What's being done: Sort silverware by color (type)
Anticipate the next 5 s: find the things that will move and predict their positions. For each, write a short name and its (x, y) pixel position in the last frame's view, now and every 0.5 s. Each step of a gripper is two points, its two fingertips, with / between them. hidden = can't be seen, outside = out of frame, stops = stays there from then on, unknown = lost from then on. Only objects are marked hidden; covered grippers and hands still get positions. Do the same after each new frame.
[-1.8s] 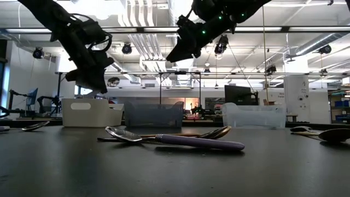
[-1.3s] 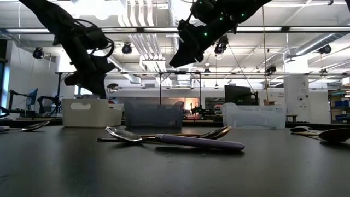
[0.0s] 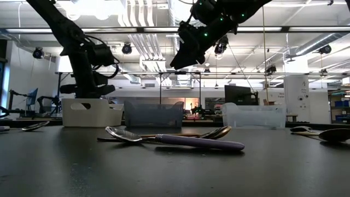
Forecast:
left gripper: (88, 110)/(99, 108) (88, 109)/(99, 107) (108, 78)/(115, 75) (126, 50)/(129, 47) (131, 43)/(132, 39) (132, 40)/(134, 36) (135, 33)/(136, 29) (136, 31)/(137, 27) (135, 32)/(136, 29) (135, 33)/(136, 30) (135, 36)/(137, 32)
right gripper: (170, 66)/(176, 70) (170, 66)/(176, 70) (170, 63)/(176, 70) (170, 59)/(177, 69) (179, 51)/(190, 64) (219, 55)/(234, 68) (250, 67)/(268, 74) (254, 74)/(272, 78) (268, 97)/(283, 96) (293, 113)/(307, 109) (301, 115)/(317, 113)

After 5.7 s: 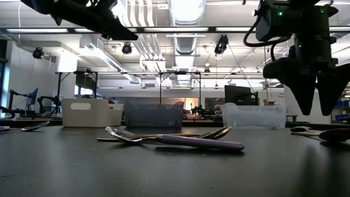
right gripper: (306, 115)/(326, 115) (304, 115)/(324, 115) (293, 114)/(315, 116) (301, 123)/(319, 124) (310, 133)/(325, 134) (316, 134)/(319, 134) (313, 134)/(317, 134) (308, 133)/(315, 134) (303, 133)/(313, 133) (301, 132)/(311, 133) (303, 132)/(308, 133)

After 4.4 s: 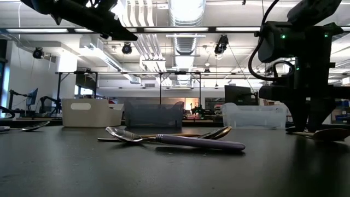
dark metal spoon: (310, 132) (308, 131) (292, 109) (253, 74) (219, 57) (186, 41) (171, 21) (163, 13) (157, 10) (154, 9) (156, 7)
left gripper: (136, 41)/(138, 38) (136, 41)/(138, 38) (137, 39)/(138, 36) (139, 31)/(141, 28) (142, 19)/(141, 15) (145, 6)/(142, 3) (147, 1)/(141, 0) (144, 0)/(134, 0) (150, 0)/(137, 0) (157, 0)/(145, 0) (161, 5)/(153, 4)
right gripper: (300, 132)/(312, 133) (303, 132)/(309, 133) (286, 110)/(290, 110) (247, 74)/(250, 75) (212, 50)/(215, 49) (178, 25)/(181, 24) (166, 5)/(170, 4) (163, 0)/(166, 0) (158, 0)/(162, 0) stops

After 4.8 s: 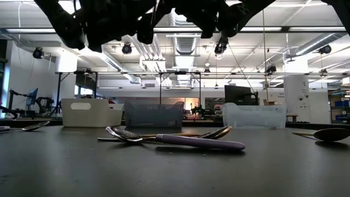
dark metal spoon: (155, 8) (158, 6) (156, 17) (134, 53) (108, 94) (87, 127) stops
left gripper: (161, 0)/(150, 0) (162, 12)/(157, 10) (151, 31)/(149, 27) (143, 48)/(141, 45) (136, 65)/(134, 62) (127, 83)/(126, 81) (111, 108)/(112, 106) (96, 121)/(99, 119) (97, 130)/(100, 127) stops
right gripper: (156, 0)/(159, 0) (159, 0)/(163, 0) (155, 4)/(162, 0) (156, 20)/(162, 18) (158, 40)/(162, 40) (160, 55)/(162, 58) (160, 55)/(163, 58) stops

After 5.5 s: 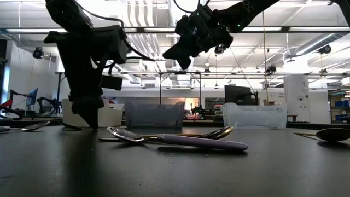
left gripper: (95, 130)/(97, 129) (90, 127)/(93, 125) (93, 127)/(96, 125) (99, 110)/(102, 108) (106, 59)/(107, 57) (109, 9)/(107, 7) (101, 11)/(99, 8) stops
right gripper: (162, 54)/(165, 57) (162, 54)/(165, 57) (162, 54)/(165, 57) (159, 56)/(162, 59) (150, 52)/(152, 55) (138, 40)/(139, 43) (121, 53)/(123, 56) (105, 84)/(107, 87) (97, 106)/(100, 109) (94, 110)/(97, 114) (94, 118)/(98, 121)

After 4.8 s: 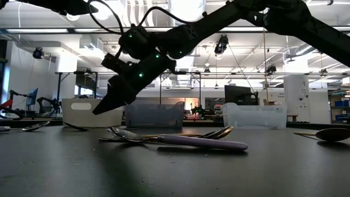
dark metal spoon: (94, 128) (94, 128) (94, 128) (93, 128) (114, 110) (153, 91) (203, 89) (226, 97) (240, 105) (247, 111) (244, 112)
right gripper: (92, 112)/(96, 115) (97, 127)/(101, 130) (100, 128)/(102, 130) (99, 128)/(102, 130) (119, 109)/(122, 111) (157, 89)/(160, 91) (206, 86)/(208, 87) (227, 94)/(229, 95) (241, 103)/(244, 104) (246, 109)/(249, 110) (243, 110)/(247, 111)

